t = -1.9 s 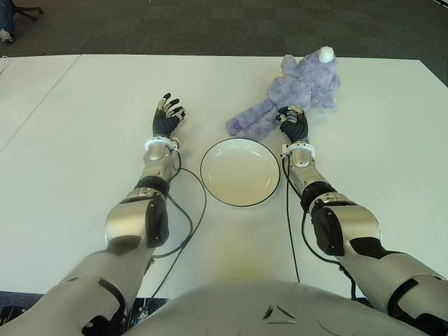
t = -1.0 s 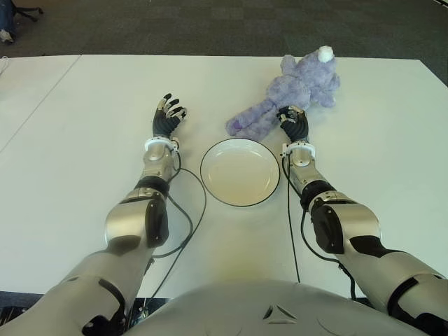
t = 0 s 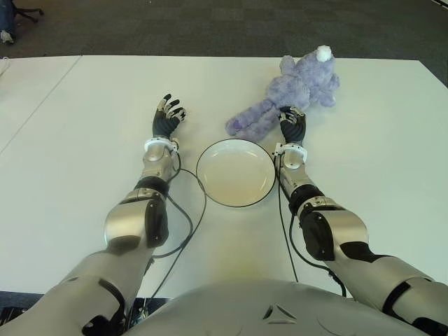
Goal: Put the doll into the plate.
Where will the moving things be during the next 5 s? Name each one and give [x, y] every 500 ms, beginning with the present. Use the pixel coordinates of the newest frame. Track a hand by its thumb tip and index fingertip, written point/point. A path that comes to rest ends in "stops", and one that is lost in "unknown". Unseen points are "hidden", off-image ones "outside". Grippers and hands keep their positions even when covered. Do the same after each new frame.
purple plush bunny doll: [294, 91] [293, 91] [293, 91] [293, 90] [293, 90] [293, 90] [293, 90] [293, 90] [297, 91] [303, 90] [303, 91]
right robot hand: [281, 118]/[281, 109] [278, 117]/[277, 109] [279, 117]/[279, 108] [277, 116]/[278, 108] [276, 95]/[277, 87] [278, 76]/[280, 67] [284, 70]/[286, 62] [288, 81]/[289, 72] [291, 97]/[291, 88] [298, 102]/[298, 92] [298, 103]/[298, 94]

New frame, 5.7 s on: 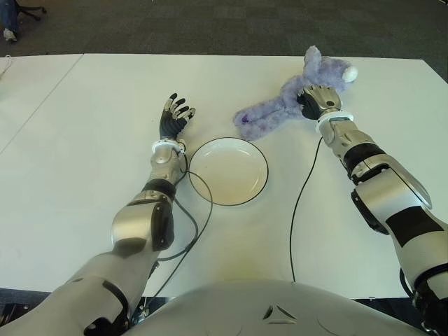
right robot hand: [300, 105]/[299, 96] [303, 101]/[299, 87] [306, 98]/[299, 78] [309, 94]/[299, 69] [299, 105]/[286, 66] [292, 101]/[272, 63] [284, 102]/[260, 75] [278, 111]/[260, 94] [280, 115]/[267, 105] [282, 117]/[272, 109] [283, 118]/[274, 109]

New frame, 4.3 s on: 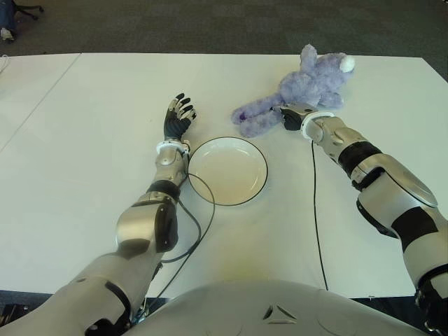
purple plush bunny doll: [303, 90] [304, 90] [306, 91] [309, 93] [312, 95] [314, 98] stops
right robot hand: [282, 117]/[271, 109] [283, 117]/[273, 109] [285, 119]/[276, 110] [291, 124]/[279, 113] [298, 132]/[283, 121] [306, 141]/[286, 131] [313, 148]/[288, 139] [314, 146]/[288, 138] [310, 143]/[285, 133] [291, 135]/[275, 116] [277, 131]/[267, 103]

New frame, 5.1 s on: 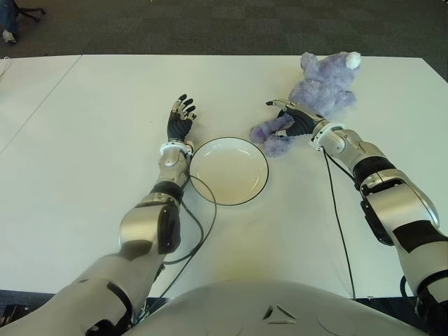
purple plush bunny doll: [314, 99] [321, 100] [327, 102] [333, 103] [344, 107] [337, 112] [329, 112] [324, 111] [321, 106] [316, 99] [315, 93]
right robot hand: [277, 133]/[267, 104] [276, 133]/[267, 107] [278, 136]/[272, 109] [283, 140]/[279, 110] [299, 148]/[293, 127] [295, 153]/[287, 137] [285, 141]/[274, 126] [280, 139]/[268, 125] [279, 133]/[266, 118] [277, 120]/[265, 103] [279, 108]/[269, 89]

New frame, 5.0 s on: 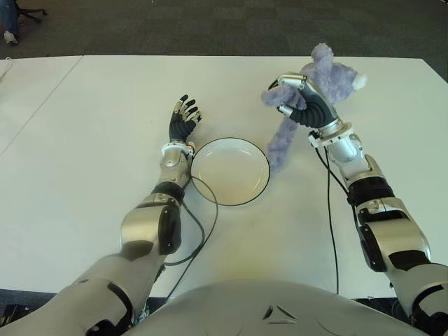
purple plush bunny doll: [315, 93] [300, 83] [303, 84] [304, 84] [304, 84] [294, 83] [276, 84] [272, 81] [268, 77] [263, 73] [259, 70]
right robot hand: [279, 108]/[269, 89] [288, 84]/[280, 63] [291, 79]/[285, 58] [293, 78]/[287, 57] [293, 77]/[288, 57] [286, 74]/[281, 51] [272, 66]/[268, 42] [269, 50]/[267, 24] [270, 35]/[267, 15] [270, 19]/[268, 7] [271, 6]/[268, 0]

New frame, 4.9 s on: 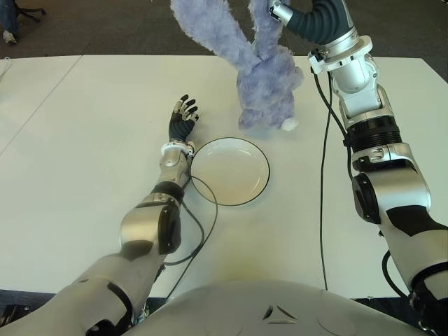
purple plush bunny doll: [260, 70] [258, 72] [256, 74] [254, 74] [255, 70] [255, 69] [254, 69] [250, 67] [247, 62] [248, 63] [269, 101]

